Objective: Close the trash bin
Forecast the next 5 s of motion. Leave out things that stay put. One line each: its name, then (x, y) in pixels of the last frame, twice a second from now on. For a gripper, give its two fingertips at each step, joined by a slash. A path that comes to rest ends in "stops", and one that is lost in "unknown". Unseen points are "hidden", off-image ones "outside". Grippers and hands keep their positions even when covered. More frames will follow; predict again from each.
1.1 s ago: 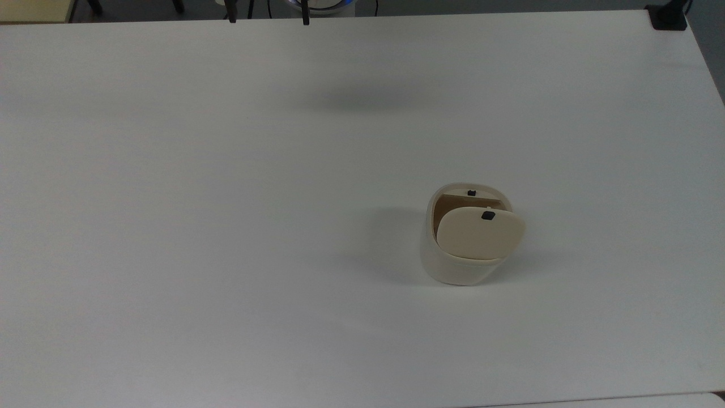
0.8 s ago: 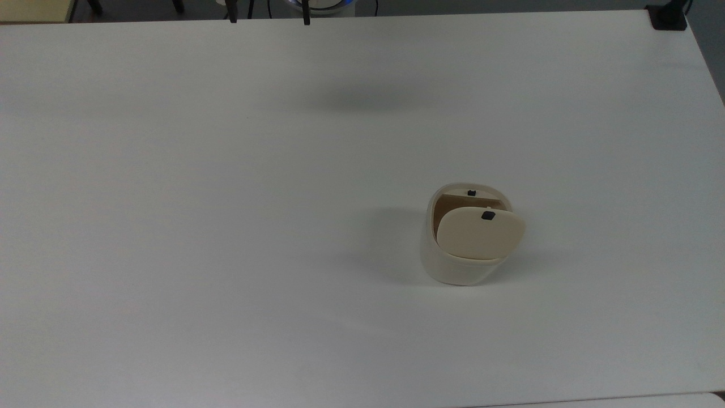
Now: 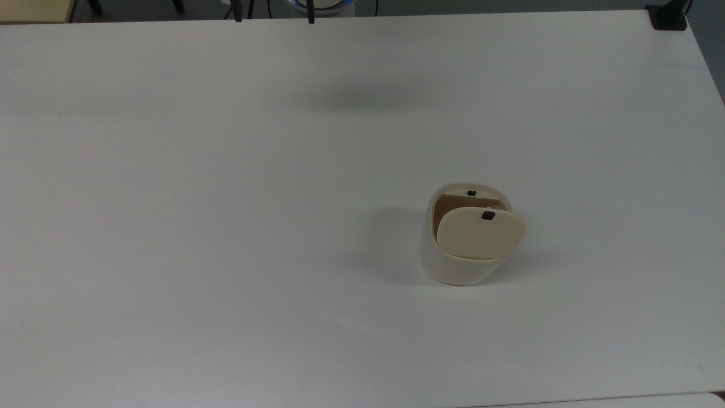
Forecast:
gripper: (242, 20)/(308, 21) (297, 57)/(364, 54) (363, 103)/(418, 108) (429, 168)/(430, 168) (452, 205)/(452, 205) (481, 214)/(482, 215) (479, 224)/(480, 224) (490, 221)/(490, 221) (479, 220)/(479, 220) (470, 206)/(471, 206) (471, 203)/(472, 203)

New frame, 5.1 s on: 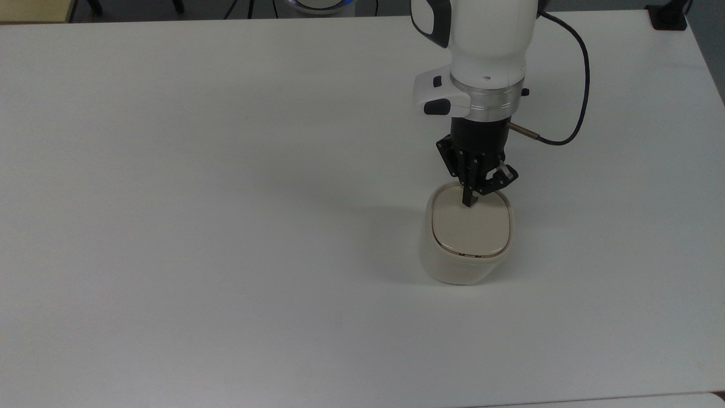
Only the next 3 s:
gripper: (471, 203)/(472, 203) (467, 197)/(467, 197) (420, 108)/(420, 109) (339, 29)/(341, 30) (277, 13)/(298, 15) (235, 13)/(302, 13) (234, 15)/(301, 16)

